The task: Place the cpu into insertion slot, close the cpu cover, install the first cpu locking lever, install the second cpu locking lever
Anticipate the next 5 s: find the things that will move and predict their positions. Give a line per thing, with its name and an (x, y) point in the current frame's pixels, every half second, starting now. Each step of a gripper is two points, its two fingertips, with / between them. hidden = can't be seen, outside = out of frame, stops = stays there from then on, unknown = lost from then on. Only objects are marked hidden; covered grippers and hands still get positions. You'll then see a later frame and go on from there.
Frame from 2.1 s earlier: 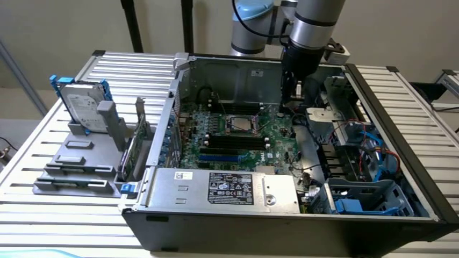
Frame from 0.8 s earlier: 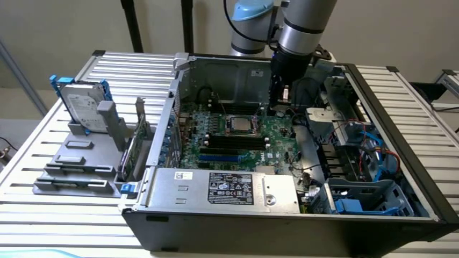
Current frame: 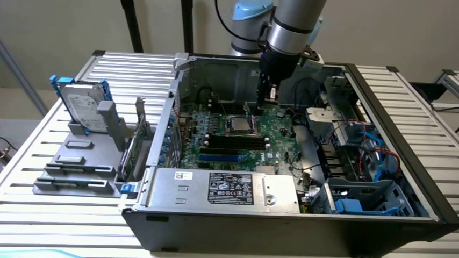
first metal CPU locking lever: (250, 118) (242, 123) (241, 127) (241, 129) (241, 129) stops
gripper: (257, 116)/(257, 116) (248, 116)/(248, 116) (239, 116)/(239, 116) (231, 117)/(231, 117) (230, 118)/(230, 118) (229, 121)/(229, 121) (229, 123)/(229, 123) (228, 125)/(228, 125) stops

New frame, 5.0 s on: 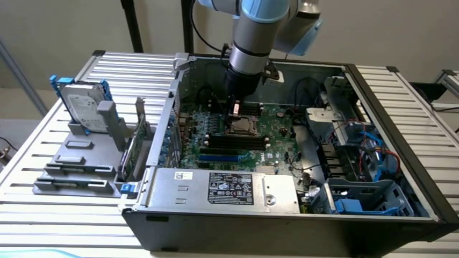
gripper: (227, 127)/(227, 127) (224, 124)/(224, 124) (216, 122)/(216, 121) (210, 117)/(210, 117) (208, 115)/(208, 115) (208, 115)/(208, 115) (208, 114)/(208, 113) (208, 112)/(208, 112) (209, 110)/(209, 110) stops

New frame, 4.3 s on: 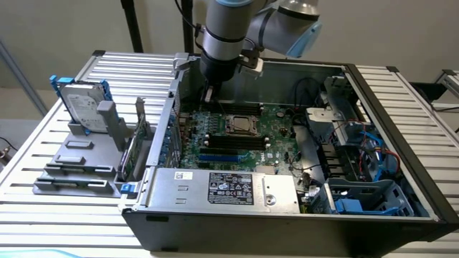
second metal CPU locking lever: (221, 105) (221, 105) (221, 105) (221, 105) (221, 105) (222, 105) (223, 105) (224, 105) (231, 107) (236, 108) (236, 108)
gripper: (209, 110)/(209, 109) (209, 109)/(209, 109) (210, 108)/(210, 108) (210, 106)/(210, 106) (210, 104)/(210, 104) (210, 101)/(210, 101) (211, 100)/(211, 100) (215, 100)/(216, 100) (223, 101)/(224, 100) (231, 101)/(231, 101) (231, 102)/(231, 102)

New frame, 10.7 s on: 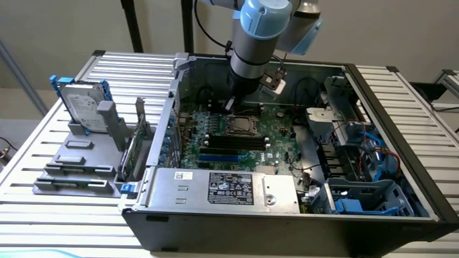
gripper: (233, 114)/(233, 114) (233, 114)/(233, 114) (234, 114)/(234, 114) (234, 114)/(234, 114) (235, 114)/(235, 114) (237, 114)/(237, 114) (238, 114)/(238, 114) (239, 115)/(239, 115) stops

